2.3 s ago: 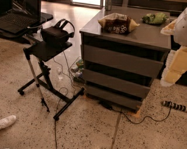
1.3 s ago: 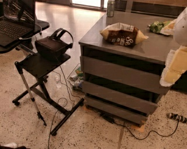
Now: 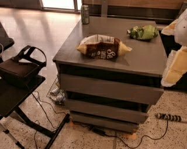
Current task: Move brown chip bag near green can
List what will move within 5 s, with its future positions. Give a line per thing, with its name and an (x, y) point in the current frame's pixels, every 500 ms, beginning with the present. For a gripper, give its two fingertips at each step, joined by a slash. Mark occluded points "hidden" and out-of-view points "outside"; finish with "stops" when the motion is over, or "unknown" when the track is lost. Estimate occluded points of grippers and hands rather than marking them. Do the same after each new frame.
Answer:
brown chip bag: (103, 47) (101, 55) (91, 64) (86, 73) (76, 86) stops
robot gripper: (166, 85)/(162, 32) (165, 84)/(161, 32) (165, 84)/(161, 31) (165, 84)/(161, 32) (165, 84)/(161, 31) (159, 81)/(155, 31) (141, 77)/(136, 35) (128, 81)/(122, 41) (113, 89)/(109, 47) (92, 89)/(92, 49) (89, 93)/(91, 55)

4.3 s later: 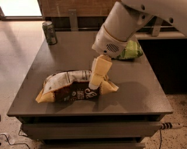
brown chip bag: (76, 86) (76, 86) (75, 86) (74, 86) (73, 86) (71, 85) (76, 81) (84, 76) (92, 72) (96, 54) (99, 37)
robot gripper: (93, 88)/(93, 48) (90, 91)/(91, 53) (87, 94)/(89, 60) (84, 96)/(87, 69) (82, 96)/(86, 75) (82, 94)/(86, 80) (88, 89)/(89, 76) (96, 83)/(95, 68) (103, 77)/(101, 61) (106, 60)/(104, 45) (108, 44)/(107, 30)

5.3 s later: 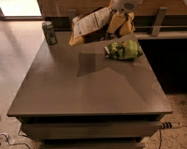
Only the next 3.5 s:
brown chip bag: (101, 26) (99, 24) (97, 26) (93, 28) (89, 30) (84, 30) (82, 31) (82, 31)
robot gripper: (110, 33)/(109, 20) (108, 30)/(106, 19) (105, 32)/(104, 20) (101, 34)/(100, 23) (97, 36)/(96, 25) (91, 35)/(90, 25) (89, 36)/(88, 26) (89, 36)/(88, 26)

